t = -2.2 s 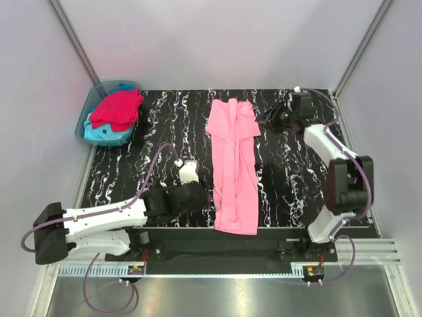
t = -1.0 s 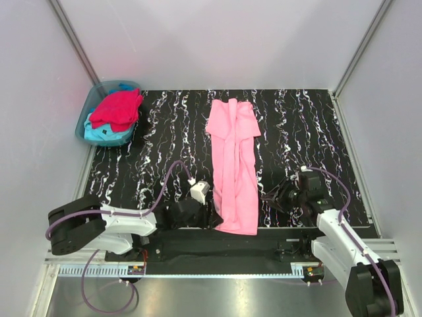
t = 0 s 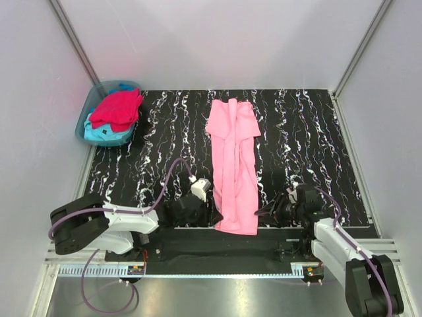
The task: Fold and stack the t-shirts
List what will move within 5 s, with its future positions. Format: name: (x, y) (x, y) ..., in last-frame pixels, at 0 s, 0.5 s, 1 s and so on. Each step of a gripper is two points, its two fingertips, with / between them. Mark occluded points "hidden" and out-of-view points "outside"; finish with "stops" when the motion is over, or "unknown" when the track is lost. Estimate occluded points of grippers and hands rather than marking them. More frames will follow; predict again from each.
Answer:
pink t-shirt: (234, 166) (234, 166) (234, 165) (233, 163) (231, 161) (231, 156) (231, 146) (231, 145) stops
robot's left gripper: (214, 214)/(222, 217) (217, 215)/(220, 216) (218, 215)/(218, 215) (215, 217)/(215, 217) (212, 214)/(212, 214) (210, 200)/(210, 200) (208, 167)/(208, 167) (211, 164)/(211, 164) (207, 154)/(212, 154) (203, 155)/(216, 156) (204, 161)/(216, 162)
robot's right gripper: (255, 214)/(259, 219) (257, 218)/(257, 218) (256, 212)/(256, 212) (256, 209)/(256, 209) (256, 199)/(256, 199) (256, 189)/(256, 189) (253, 165)/(253, 165) (252, 160)/(252, 160) (250, 150)/(250, 150) (249, 147)/(252, 153) (249, 157)/(253, 163)

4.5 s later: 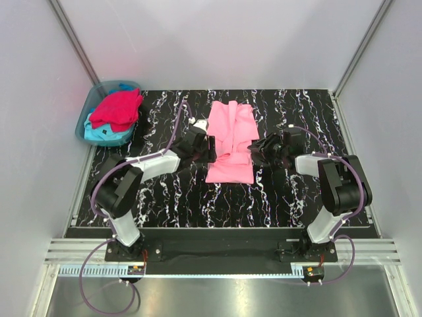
robot's left gripper: (203, 155)/(216, 156) (204, 159)/(216, 159) (203, 166)/(214, 166) (204, 160)/(215, 161) (203, 160)/(214, 160) (203, 159)/(213, 159) (206, 161)/(216, 161) (208, 157)/(217, 157) (209, 156)/(218, 156) (213, 155)/(213, 155) (215, 149)/(215, 149)
robot's right gripper: (249, 147)/(252, 153) (249, 154)/(253, 160) (249, 164)/(252, 169) (249, 160)/(252, 165) (250, 161)/(254, 165) (249, 157)/(253, 161) (246, 158)/(250, 162) (245, 158)/(247, 160) (245, 158)/(247, 160) (246, 158)/(246, 158) (243, 143)/(243, 143)

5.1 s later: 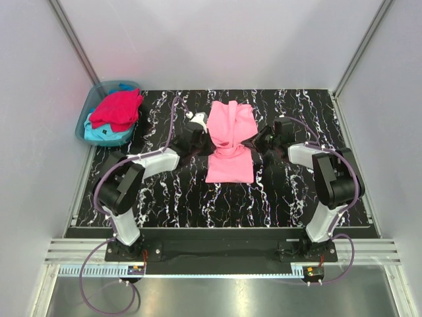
robot's left gripper: (215, 147)/(215, 147) (211, 143)/(216, 143) (209, 142)/(215, 141) (207, 141)/(213, 140) (202, 152)/(208, 151) (191, 172)/(201, 170) (207, 173)/(213, 170) (214, 170)/(219, 167) (210, 176)/(216, 174) (206, 176)/(214, 175) (212, 173)/(219, 172)
robot's right gripper: (242, 143)/(242, 143) (242, 142)/(243, 145) (241, 135)/(243, 138) (250, 130)/(252, 133) (253, 143)/(255, 147) (256, 168)/(263, 177) (249, 166)/(254, 174) stops

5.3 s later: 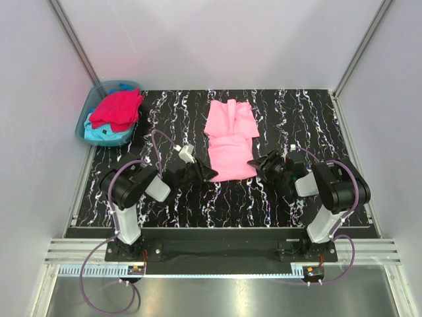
pink t-shirt: (231, 140) (233, 146) (232, 152) (231, 139) (231, 134) stops
robot's left gripper: (214, 173)/(218, 173) (214, 175)/(215, 175) (213, 182)/(213, 182) (216, 161)/(216, 161) (209, 126)/(209, 126) (211, 118)/(212, 118) (211, 118)/(212, 118) (203, 114)/(214, 112) (201, 112)/(213, 111) (197, 114)/(208, 112) (204, 132)/(215, 131)
robot's right gripper: (248, 162)/(253, 170) (251, 169)/(251, 169) (255, 174)/(255, 174) (255, 156)/(255, 156) (252, 125)/(252, 125) (252, 120)/(252, 120) (249, 120)/(249, 120) (247, 106)/(251, 113) (247, 107)/(251, 114) (254, 111)/(259, 117) (254, 122)/(258, 129)

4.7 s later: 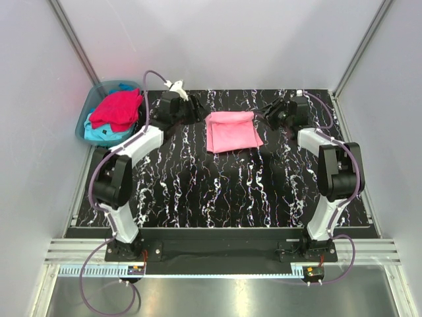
robot's left gripper: (197, 115)/(208, 113) (201, 139)/(212, 137) (205, 150)/(216, 149) (208, 159)/(219, 160) (194, 157)/(205, 155) (198, 134)/(206, 130) (198, 133)/(206, 129) (198, 135)/(205, 131) (201, 132)/(209, 128) (210, 133)/(218, 130) (205, 138)/(213, 135)
robot's right gripper: (255, 112)/(260, 119) (250, 121)/(253, 127) (235, 112)/(239, 117) (238, 95)/(242, 100) (255, 118)/(261, 125) (268, 119)/(273, 127) (258, 123)/(261, 131) (245, 126)/(249, 134) stops

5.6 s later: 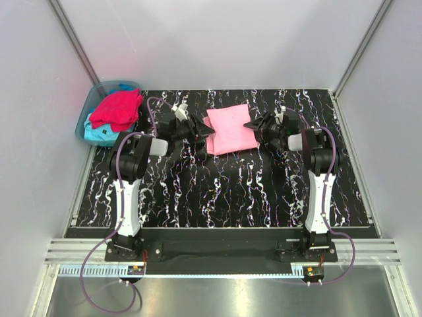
pink t-shirt: (231, 129) (231, 129) (231, 129) (230, 129) (229, 129) (232, 129) (254, 125) (270, 133) (287, 137) (319, 119) (323, 111)
robot's left gripper: (208, 135)/(214, 131) (202, 139)/(209, 134) (201, 138)/(208, 133) (207, 136)/(214, 131) (209, 135)/(216, 131) (215, 134)/(216, 134) (239, 132)/(239, 132) (250, 138)/(251, 138) (268, 143)/(269, 143) (256, 136)/(258, 135) (259, 142)/(261, 140)
robot's right gripper: (244, 126)/(247, 134) (244, 125)/(247, 134) (244, 125)/(246, 133) (243, 126)/(245, 134) (240, 125)/(242, 133) (242, 132)/(242, 132) (270, 121)/(270, 121) (287, 133)/(287, 133) (306, 138)/(306, 138) (336, 124)/(336, 124) (340, 121)/(340, 121)

